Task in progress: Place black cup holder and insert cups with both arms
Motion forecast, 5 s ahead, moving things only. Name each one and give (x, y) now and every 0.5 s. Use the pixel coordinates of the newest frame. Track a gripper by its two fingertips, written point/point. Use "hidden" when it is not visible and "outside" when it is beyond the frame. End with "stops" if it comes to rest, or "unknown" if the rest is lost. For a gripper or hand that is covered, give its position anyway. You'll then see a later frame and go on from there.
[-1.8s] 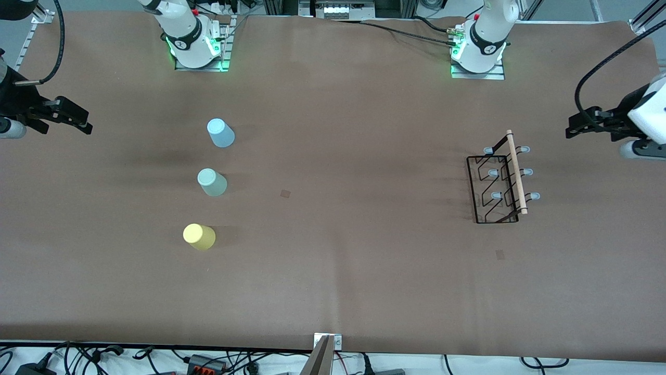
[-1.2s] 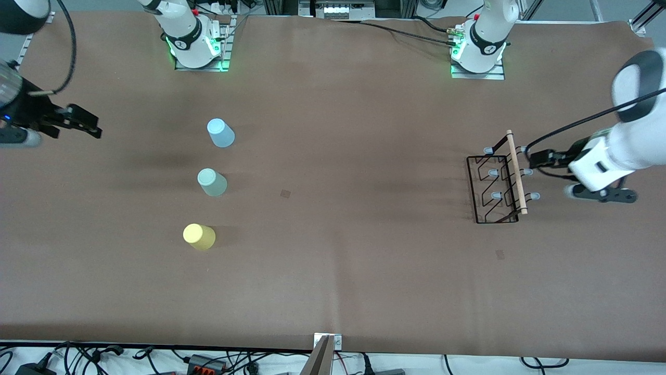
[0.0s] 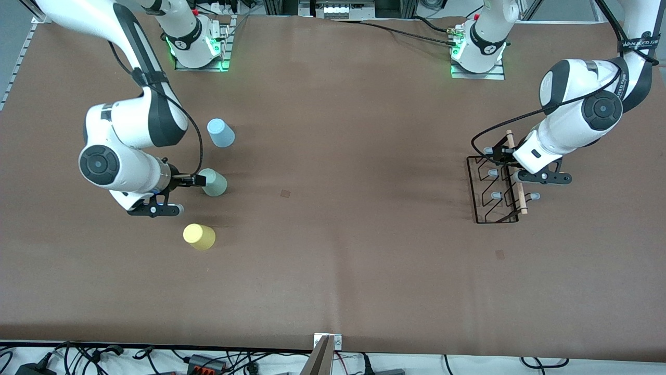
black wire cup holder with wooden handle: (501, 183) (491, 171) (480, 158) (422, 151) (353, 159) (326, 167) (316, 174) (316, 184) stops
pale green cup: (212, 182) (212, 182) (212, 182) (212, 182) (212, 182) (204, 184) (195, 186) (197, 186) (201, 185) (227, 175) (272, 155)
robot's left gripper: (498, 163)/(523, 164) (504, 166)/(513, 166) (501, 149)/(507, 149) (431, 128)/(438, 129) (348, 133)/(354, 134) (320, 147)/(326, 148) (312, 154)/(317, 155) (312, 164)/(317, 164) (305, 167)/(318, 168) (343, 176)/(367, 176) (403, 177)/(440, 171)
robot's right gripper: (169, 182)/(199, 183) (185, 180)/(212, 183) (188, 178)/(214, 182) (192, 178)/(218, 181) (196, 177)/(219, 180) (189, 181)/(208, 183) (179, 181)/(200, 183) (181, 181)/(202, 183) (185, 180)/(206, 181) (210, 172)/(230, 172) (257, 149)/(278, 152)

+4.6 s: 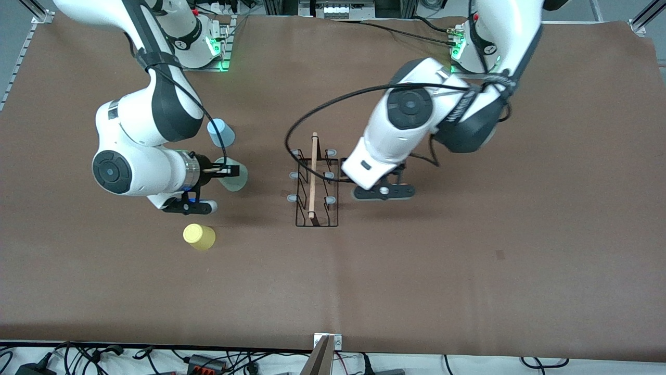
pale green cup: (231, 174) (278, 152) (287, 153) (295, 154) (298, 155) stops
yellow cup: (199, 236) (199, 236) (199, 236) (199, 236) (199, 236) (199, 236) (199, 236) (199, 236) (199, 236) (198, 239) (227, 231)
robot's left gripper: (352, 177)/(380, 176) (414, 178)/(451, 170) (482, 170)/(521, 163) (576, 116)/(625, 114) (549, 95)/(594, 96) (566, 104)/(610, 102) (586, 123)/(629, 118) stops
robot's right gripper: (216, 169)/(236, 170) (264, 146)/(285, 149) (279, 145)/(300, 148) (284, 147)/(304, 150) (279, 147)/(309, 153) (223, 185)/(251, 200) (175, 236)/(204, 244) (174, 238)/(204, 242) (177, 237)/(206, 240) (183, 236)/(202, 239) (203, 233)/(226, 233)

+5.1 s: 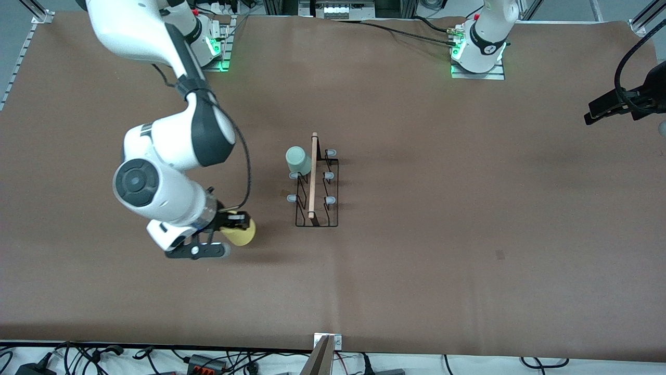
yellow cup: (237, 228) (263, 217) (285, 207) (289, 204) stops
robot's right gripper: (221, 227)/(244, 226) (262, 207)/(285, 208) (268, 204)/(291, 206) (276, 201)/(297, 203) (278, 200)/(300, 202) (254, 199)/(287, 203) (172, 198)/(208, 203) (65, 186)/(101, 194) (23, 169)/(64, 173) (43, 158)/(81, 161) (54, 146)/(91, 148)

